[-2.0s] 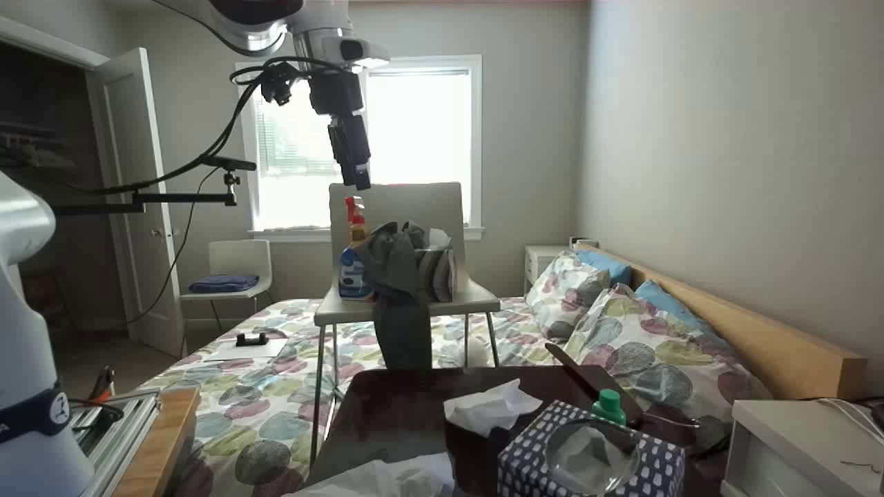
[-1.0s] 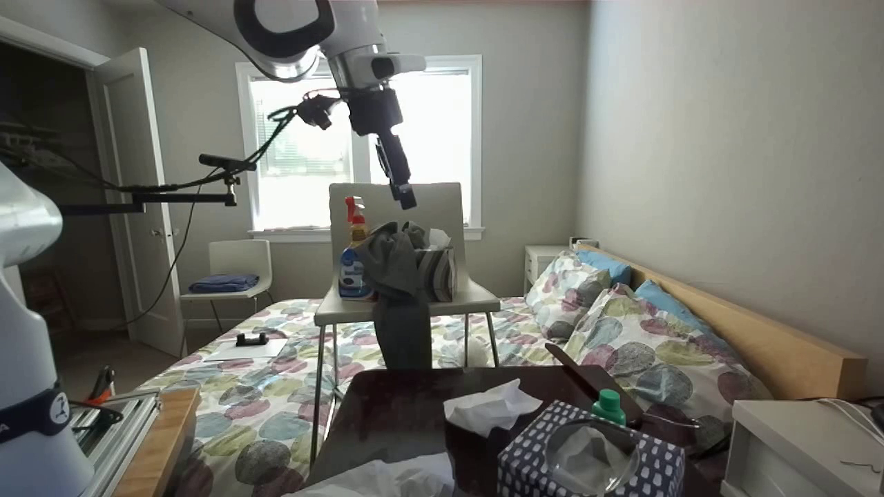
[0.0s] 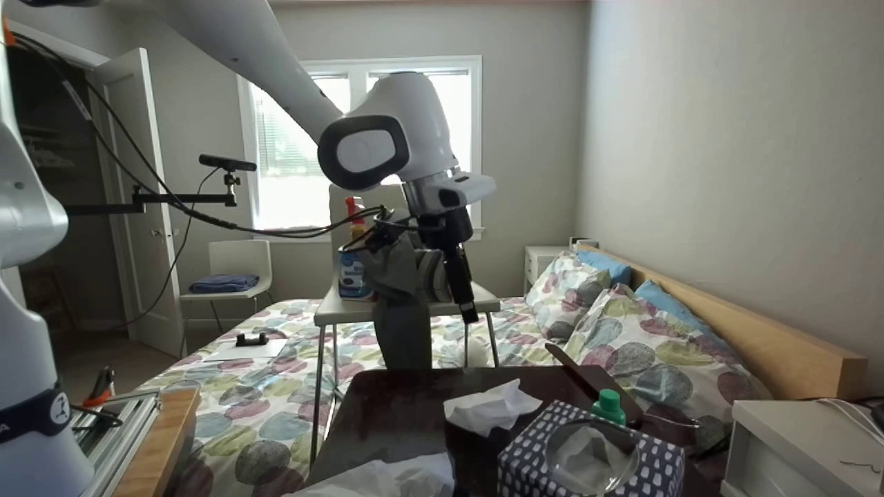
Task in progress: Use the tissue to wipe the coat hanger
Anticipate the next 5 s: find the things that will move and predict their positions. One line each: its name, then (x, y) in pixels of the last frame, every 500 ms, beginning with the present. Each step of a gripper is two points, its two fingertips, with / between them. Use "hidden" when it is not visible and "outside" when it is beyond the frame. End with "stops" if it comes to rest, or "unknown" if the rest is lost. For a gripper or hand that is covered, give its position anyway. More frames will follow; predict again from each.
white tissue: (492, 407) (492, 407) (492, 407) (492, 407) (490, 409) (491, 403) (517, 388) (574, 354) (587, 356) (606, 367) (617, 381)
gripper: (472, 320)/(468, 297) (475, 345)/(475, 320) (476, 371)/(481, 342) (483, 413)/(490, 379) (496, 421)/(499, 397) (489, 416)/(489, 410) (518, 396)/(518, 395) (580, 353)/(580, 352) (585, 356)/(585, 355) (618, 368)/(618, 367) (625, 383)/(625, 382)

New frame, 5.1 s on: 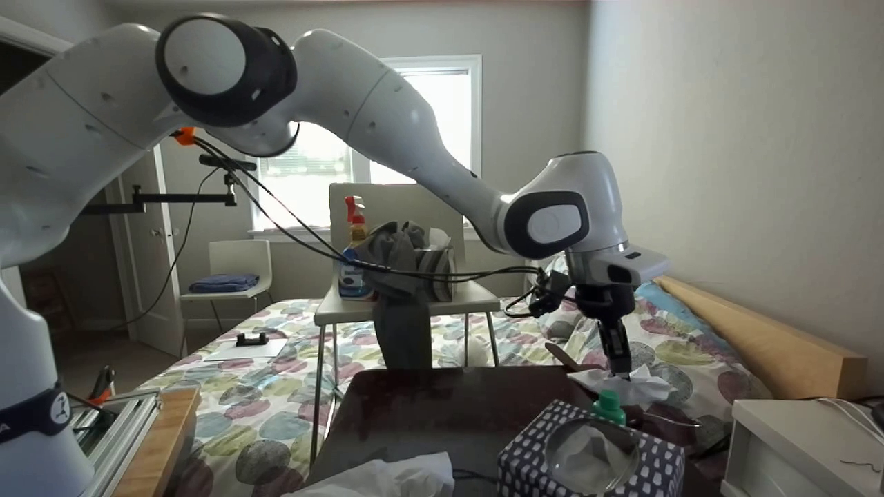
white tissue: (620, 385) (617, 400) (613, 400) (611, 403) (606, 405) (595, 402) (616, 393) (615, 396) (615, 399) (617, 402) (608, 409)
gripper: (624, 389)/(624, 388) (619, 409)/(619, 408) (615, 410)/(615, 409) (621, 416)/(621, 415) (611, 414)/(611, 414) (592, 418)/(592, 417) (621, 383)/(621, 382) (627, 373)/(626, 372) (620, 404)/(619, 403) (618, 411)/(618, 410) (609, 420)/(609, 419)

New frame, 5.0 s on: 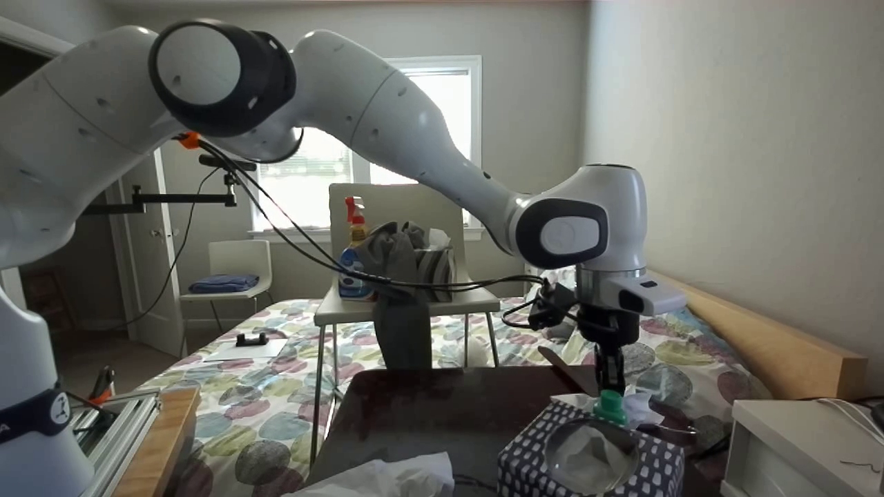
white tissue: (608, 409) (604, 410) (592, 413) (580, 416) (567, 426) (557, 435) (558, 435) (567, 430) (576, 424) stops
gripper: (609, 420)/(609, 419) (606, 420)/(606, 419) (604, 423)/(604, 422) (584, 431)/(584, 430) (571, 446)/(570, 445) (562, 464)/(562, 463) (562, 462)/(562, 461) (566, 451)/(566, 450) (579, 441)/(578, 441) (582, 441)/(582, 440) (561, 447)/(560, 447)

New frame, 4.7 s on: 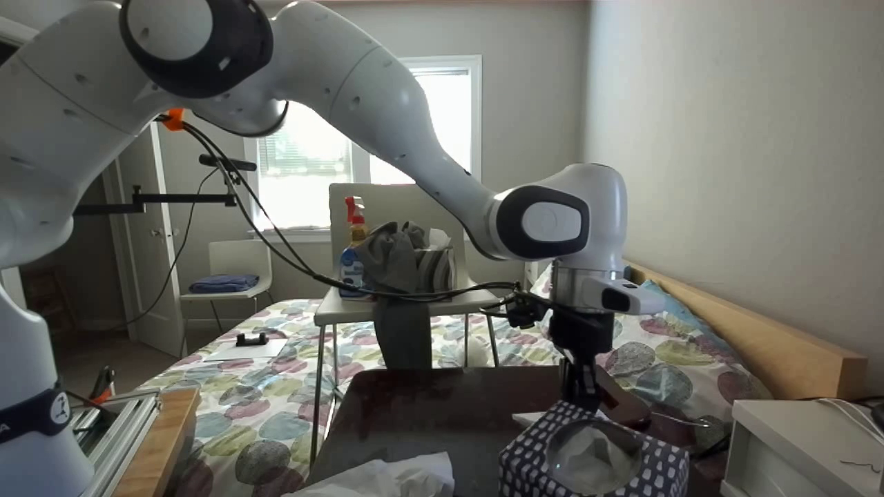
white tissue: (573, 422) (570, 422) (568, 421) (565, 420) (568, 418) (574, 415) (585, 411) (598, 406) (612, 402) (602, 393) (593, 385)
gripper: (575, 442)/(575, 442) (560, 448)/(559, 447) (562, 447)/(561, 446) (567, 442)/(566, 441) (572, 436)/(572, 435) (577, 433)/(576, 432) (590, 424)/(589, 423) (608, 416)/(607, 415) (612, 408)/(611, 407) (611, 403)/(611, 403) (602, 389)/(601, 388)

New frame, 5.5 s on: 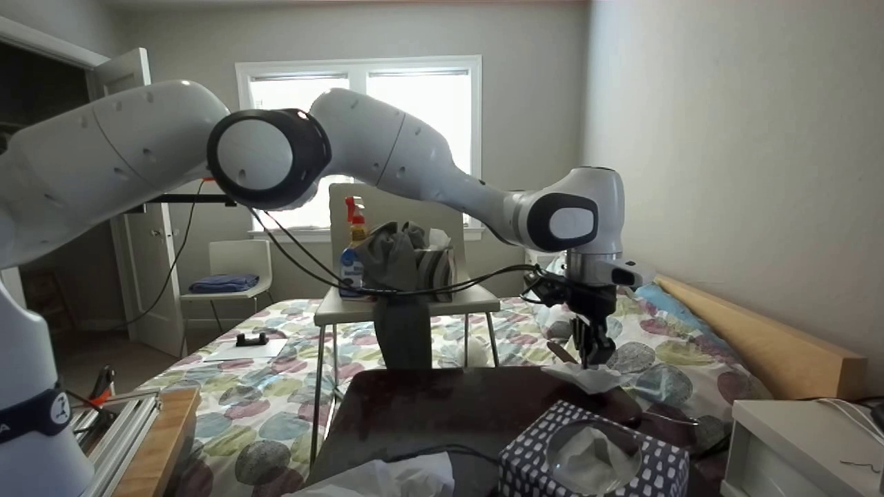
white tissue: (584, 377) (569, 368) (557, 361) (553, 359) (530, 364) (485, 375) (445, 394) (419, 418) (406, 440) (407, 460) (407, 479)
gripper: (591, 381)/(590, 380) (575, 372)/(575, 372) (563, 364)/(563, 364) (561, 355)/(560, 354) (537, 367)/(536, 366) (459, 381)/(458, 380) (447, 384)/(447, 383) (444, 425)/(443, 424) (365, 421)/(365, 420) (359, 463)/(359, 461) outside/(380, 496)

